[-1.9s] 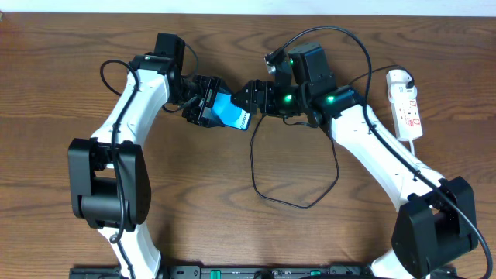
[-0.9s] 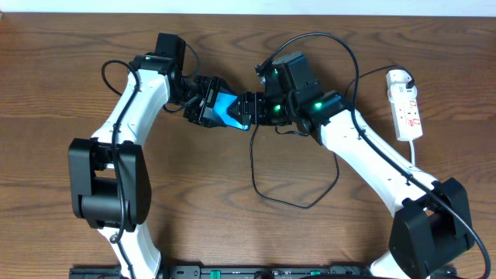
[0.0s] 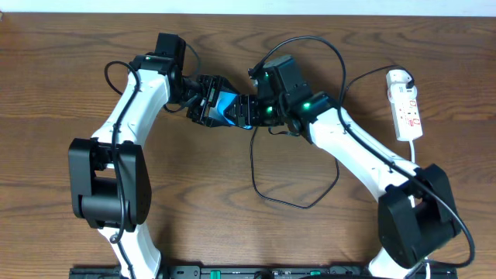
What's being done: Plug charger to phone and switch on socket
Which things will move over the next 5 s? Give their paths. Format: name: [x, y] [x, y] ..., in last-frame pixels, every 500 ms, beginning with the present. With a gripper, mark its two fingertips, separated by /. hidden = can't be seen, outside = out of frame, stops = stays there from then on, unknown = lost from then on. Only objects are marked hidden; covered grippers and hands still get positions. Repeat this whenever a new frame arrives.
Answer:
blue-screen smartphone: [229, 109] [230, 109] [230, 109] [230, 109] [230, 109] [245, 90] [259, 71] [257, 50] [257, 40] [254, 38] [249, 40]
robot's left gripper: [231, 118]/[238, 92] [232, 118]/[239, 92] [232, 118]/[239, 92] [232, 118]/[239, 92] [232, 118]/[239, 92] [233, 116]/[240, 92] [234, 90]/[241, 71] [239, 54]/[245, 39] [241, 42]/[246, 27] [239, 37]/[243, 21] [237, 35]/[242, 19]
robot's right gripper: [222, 115]/[242, 116] [224, 112]/[239, 113] [227, 112]/[238, 112] [232, 111]/[240, 112] [234, 111]/[237, 112] [245, 107]/[245, 107] [261, 72]/[261, 72] [260, 51]/[260, 51] [260, 42]/[260, 42] [259, 39]/[259, 39] [253, 39]/[253, 39]

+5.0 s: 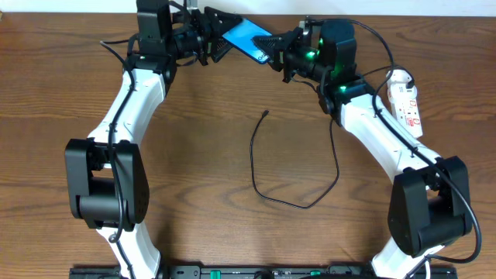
blue-screen smartphone: [249, 40] [249, 40] [248, 36] [244, 34] [241, 33] stops
robot's left gripper: [237, 35]/[242, 19] [238, 33]/[241, 20] [241, 35]/[242, 22] [243, 36]/[244, 26] [244, 37]/[244, 26] [244, 36]/[244, 27] [244, 35]/[244, 28] stops
robot's right gripper: [253, 39]/[253, 39] [253, 39]/[253, 39] [251, 38]/[251, 38] [246, 37]/[246, 37] [246, 33]/[246, 33] [245, 34]/[245, 34] [245, 34]/[245, 34] [245, 36]/[245, 36] [245, 35]/[245, 36] [246, 31]/[244, 42] [251, 30]/[251, 46]

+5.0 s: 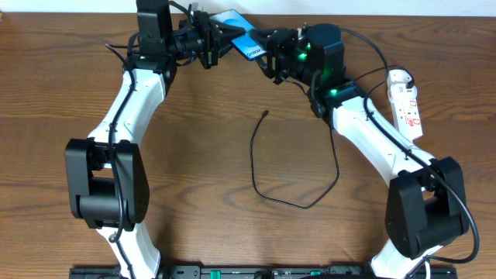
blue-screen smartphone: [239, 35] [229, 40] [215, 43] [211, 50] [210, 53] [210, 52] [211, 49] [212, 43] [215, 34] [221, 35] [221, 36]
black charger cable: [308, 153] [308, 153] [308, 153] [308, 153] [308, 153] [308, 153] [308, 149] [307, 146] [302, 143] [298, 140] [297, 140]
robot's left gripper: [244, 33]/[244, 31] [231, 38]/[231, 37] [217, 40]/[218, 40] [213, 51]/[213, 50] [213, 51]/[213, 50] [213, 51]/[213, 50] [213, 51]/[213, 50] [216, 37]/[216, 36] [220, 35]/[220, 34] [225, 36]/[225, 36] [226, 37]/[226, 37]
robot's right gripper: [251, 30]/[251, 46] [262, 46]/[268, 61] [262, 73]/[277, 85] [263, 99]/[271, 104] [256, 115]/[264, 121] [254, 121]/[257, 123] [252, 114]/[252, 114] [259, 95]/[259, 95] [246, 101]/[246, 101] [242, 98]/[242, 98] [238, 98]/[238, 98]

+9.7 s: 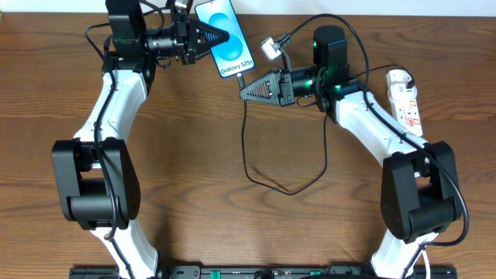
blue-screen smartphone: [225, 38] [224, 37] [224, 37] [223, 36] [224, 36] [225, 36] [225, 36] [225, 36] [225, 37] [230, 40] [232, 53]
robot's left gripper: [229, 39]/[229, 38] [229, 39]/[229, 38] [228, 38]/[228, 37] [228, 38]/[228, 38] [229, 38]/[229, 38] [230, 38]/[230, 38] [230, 38]/[230, 38] [230, 39]/[230, 38] [231, 40]/[231, 39] [237, 44]/[237, 44] [236, 54]/[236, 53]
robot's right gripper: [241, 95]/[241, 95] [241, 94]/[241, 94] [241, 91]/[241, 91] [242, 89]/[242, 89] [242, 89]/[242, 89] [246, 86]/[246, 86] [245, 87]/[245, 87] [242, 89]/[242, 89] [241, 88]/[240, 88] [247, 83]/[245, 82] [269, 70]/[267, 70]

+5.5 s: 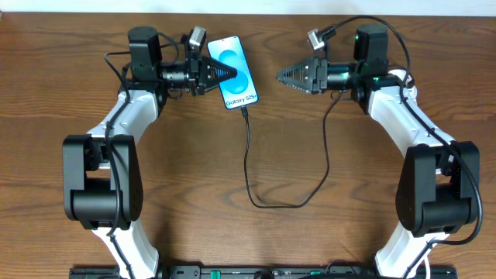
blue-screen smartphone: [233, 72] [233, 86] [233, 91] [244, 105] [245, 121] [247, 125] stops
black charger cable: [298, 151] [303, 157] [305, 159] [311, 167] [313, 174] stops
robot's left gripper: [236, 75]/[236, 75] [235, 86]/[235, 85] [234, 92]/[234, 92] [245, 106]/[245, 106] [245, 122]/[246, 122] [248, 127]/[250, 125] [245, 127]/[252, 123] [242, 126]/[254, 119] [229, 127]/[243, 119] [213, 132]/[230, 126] [195, 101]/[213, 95]
robot's right gripper: [278, 76]/[279, 81] [273, 86]/[279, 89] [292, 88]/[309, 92] [311, 90]/[334, 93] [313, 91]/[337, 93] [314, 93]/[339, 95] [314, 93]/[339, 95] [314, 93]/[340, 95] [315, 93]/[341, 95] [315, 93]/[342, 95] [329, 93]/[338, 94]

